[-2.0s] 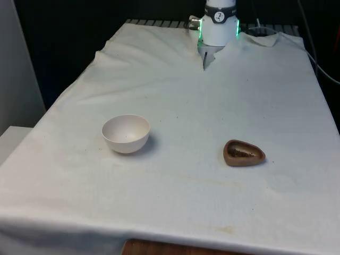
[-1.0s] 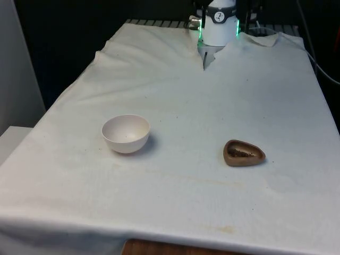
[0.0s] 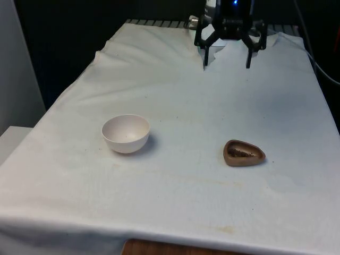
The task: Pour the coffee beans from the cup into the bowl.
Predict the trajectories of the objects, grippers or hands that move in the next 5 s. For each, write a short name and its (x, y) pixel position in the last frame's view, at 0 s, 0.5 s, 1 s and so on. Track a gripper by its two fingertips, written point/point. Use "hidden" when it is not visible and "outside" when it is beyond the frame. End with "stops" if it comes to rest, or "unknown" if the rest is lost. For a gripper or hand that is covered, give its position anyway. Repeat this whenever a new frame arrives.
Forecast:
black two-finger gripper: (206, 65)/(248, 67) (206, 81)/(248, 83) (207, 96)/(249, 98) (208, 108)/(250, 110) (209, 122)/(251, 122) (206, 132)/(247, 133) (204, 141)/(245, 142) (202, 150)/(242, 151) (202, 152)/(241, 152) (202, 154)/(239, 153) (216, 157)/(227, 153)

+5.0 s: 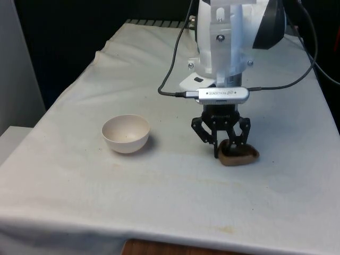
wooden cup: (237, 153) (240, 143) (240, 133) (231, 125) (220, 118) (207, 113) (193, 110) (178, 107) (163, 103) (149, 100) (137, 97)
coffee beans: (235, 153) (237, 143) (237, 133) (229, 125) (218, 118) (205, 113) (190, 109) (176, 106) (161, 103) (147, 99) (135, 96)
black two-finger gripper: (216, 157)/(227, 153) (218, 146)/(228, 140) (217, 136)/(227, 130) (209, 128)/(218, 122) (198, 120)/(207, 114) (184, 115)/(194, 109) (171, 111)/(180, 105) (156, 108)/(166, 102) (142, 104)/(152, 99) (128, 99)/(138, 95) (115, 95)/(126, 91)

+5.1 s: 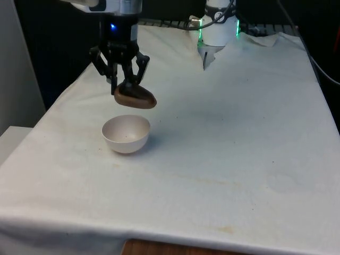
wooden cup: (134, 96) (132, 95) (126, 96) (118, 97) (115, 97) (112, 98) (109, 97) (107, 97) (105, 96) (102, 95) (103, 92)
coffee beans: (132, 95) (130, 94) (124, 95) (116, 97) (113, 97) (111, 97) (108, 96) (106, 96) (104, 95) (102, 94) (104, 92)
black two-finger gripper: (113, 94)/(124, 90) (110, 93)/(121, 89) (105, 93)/(116, 90) (97, 95)/(108, 91) (94, 94)/(105, 91) (92, 93)/(103, 91) (89, 91)/(100, 90) (87, 89)/(99, 89) (86, 86)/(98, 88) (85, 83)/(96, 86) (87, 79)/(98, 83)

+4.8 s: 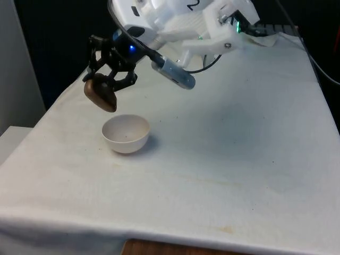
wooden cup: (101, 93) (107, 91) (108, 90) (108, 88) (110, 82) (116, 76) (121, 74) (124, 72) (124, 72) (123, 72) (126, 75)
coffee beans: (101, 92) (108, 91) (110, 91) (116, 97) (128, 139) stops
black two-finger gripper: (84, 81)/(96, 84) (91, 78)/(103, 82) (94, 74)/(105, 80) (96, 71)/(106, 77) (100, 63)/(109, 71) (107, 56)/(116, 65) (114, 53)/(123, 62) (118, 51)/(126, 61) (117, 51)/(125, 61) (115, 51)/(124, 61) (117, 54)/(125, 63)

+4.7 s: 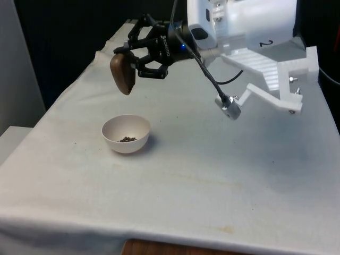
wooden cup: (123, 72) (127, 76) (132, 80) (136, 84) (141, 88) (147, 92) (152, 97) (158, 104) (165, 110) (171, 117) (176, 123)
black two-finger gripper: (115, 52)/(123, 61) (118, 56)/(127, 65) (121, 61)/(130, 69) (124, 65)/(134, 72) (128, 70)/(139, 76) (133, 74)/(144, 80) (138, 80)/(149, 85) (143, 88)/(154, 92) (149, 95)/(161, 98) (154, 103)/(165, 105) (159, 110)/(170, 113)

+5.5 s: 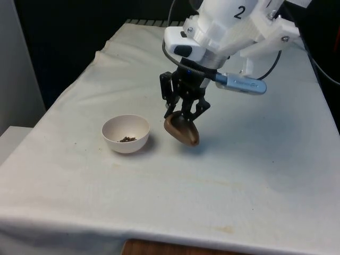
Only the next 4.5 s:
wooden cup: (182, 129) (187, 128) (194, 126) (202, 124) (209, 123) (211, 121) (209, 123) stops
black two-finger gripper: (166, 117)/(177, 119) (171, 117)/(183, 119) (179, 116)/(190, 117) (187, 115)/(198, 116) (193, 115)/(205, 115) (195, 114)/(206, 114) (188, 105)/(212, 116) (187, 89)/(215, 101) (181, 74)/(210, 85) (176, 63)/(205, 73)

